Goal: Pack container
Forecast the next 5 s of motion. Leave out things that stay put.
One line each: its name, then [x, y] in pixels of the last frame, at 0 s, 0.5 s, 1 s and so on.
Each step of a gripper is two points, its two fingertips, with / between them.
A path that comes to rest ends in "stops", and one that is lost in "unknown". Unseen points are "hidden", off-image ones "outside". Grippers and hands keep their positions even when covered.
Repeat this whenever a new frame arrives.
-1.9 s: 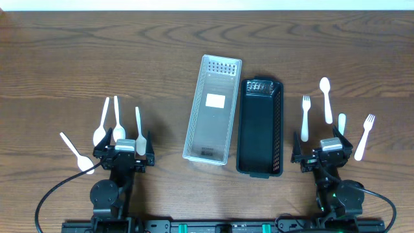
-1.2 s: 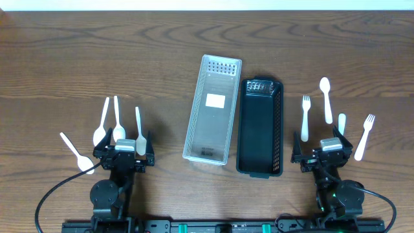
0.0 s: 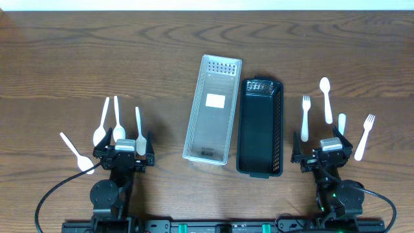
black plastic basket: [261, 127] [261, 127] [261, 127] [261, 127] [258, 127] [249, 125] [246, 124] stops
robot's left gripper: [112, 129]/[148, 133] [117, 140]/[149, 138] [103, 118]/[140, 114] [111, 123]/[146, 118] [112, 126]/[147, 122] stops
robot's right gripper: [295, 132]/[331, 126] [295, 130]/[328, 129] [305, 117]/[343, 115] [312, 131]/[312, 131] [287, 133]/[287, 133] [270, 112]/[272, 112] [271, 109]/[273, 109] [276, 138]/[279, 137] [265, 171]/[265, 170] [256, 182]/[256, 182] [253, 176]/[253, 176]

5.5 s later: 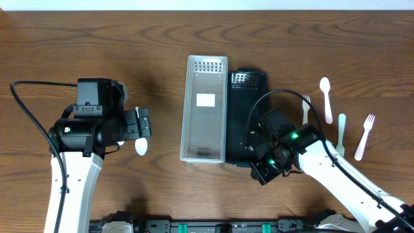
black plastic basket: [246, 118] [246, 114] [246, 110] stops
white plastic fork: [305, 118] [305, 118] [305, 118] [305, 118] [305, 118] [305, 118] [306, 118] [307, 119] [307, 121] [281, 94] [252, 111]
robot's right gripper: [252, 176]/[253, 176] [255, 167]/[255, 167] [264, 112]/[281, 105] [297, 95]/[321, 96] [293, 99]/[316, 101] [299, 99]/[322, 104] [304, 100]/[316, 102] [305, 105]/[315, 106] [307, 106]/[312, 106] [284, 74]/[290, 74] [241, 94]/[246, 93]

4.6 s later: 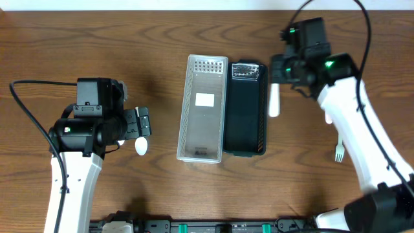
white plastic fork: [275, 87] [246, 116] [240, 118] [237, 118] stops
white plastic spoon: [327, 100] [327, 100] [327, 100] [327, 100] [327, 100] [327, 100] [324, 102] [317, 93] [292, 60] [272, 86] [253, 112]
robot's right gripper: [269, 69]/[275, 69] [240, 97]/[247, 97] [268, 53]/[291, 52] [327, 69]/[354, 71] [314, 90]/[340, 92] [312, 97]/[332, 99] [320, 98]/[325, 98] [321, 95]/[323, 95] [272, 61]/[274, 60] [241, 105]/[244, 105] [253, 77]/[265, 77]

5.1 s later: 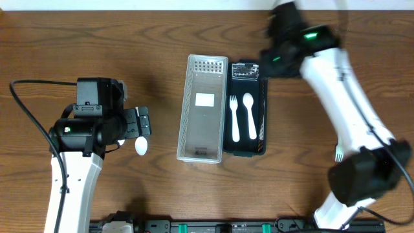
mint green fork: [341, 138] [341, 138] [341, 138] [341, 138] [339, 137] [337, 136] [332, 123] [309, 106] [253, 87] [239, 104] [239, 105]
robot's right gripper: [267, 69]/[280, 69] [354, 101]/[367, 108] [331, 133]/[344, 140] [325, 141]/[351, 152] [324, 145]/[343, 154] [328, 146]/[337, 150] [329, 146]/[336, 149] [302, 85]/[309, 86] [248, 101]/[254, 101] [244, 109]/[256, 109] [318, 60]/[347, 67]

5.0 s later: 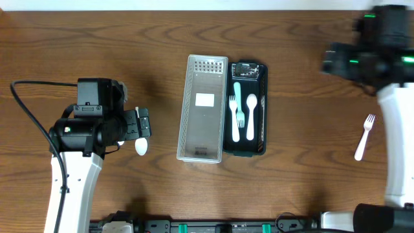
white plastic fork: [364, 137] [364, 137] [364, 137] [364, 137] [362, 137] [361, 136] [354, 129] [313, 112] [265, 94] [249, 108] [247, 113]
robot's right gripper: [328, 61]/[358, 70] [377, 85]/[409, 105] [358, 103]/[388, 119] [352, 120]/[380, 135] [352, 128]/[373, 140] [360, 132]/[365, 135] [355, 129]/[357, 130] [292, 71]/[295, 71] [248, 94]/[253, 94] [252, 82]/[269, 81] [333, 72]/[359, 79]

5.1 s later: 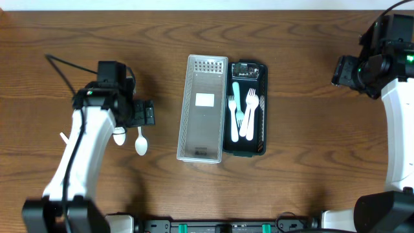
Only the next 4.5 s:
thin-handled white spoon: [140, 132] [140, 132] [140, 132] [140, 132] [142, 131] [162, 117] [186, 98] [202, 111] [204, 118] [204, 118]
robot's left gripper: [117, 120]/[149, 116] [126, 132]/[155, 129] [131, 135]/[159, 131] [135, 133]/[152, 131] [143, 132]/[145, 132] [144, 132]/[144, 132] [187, 97]/[188, 97] [197, 110]/[208, 113] [133, 90]/[165, 91] [99, 111]/[130, 106]

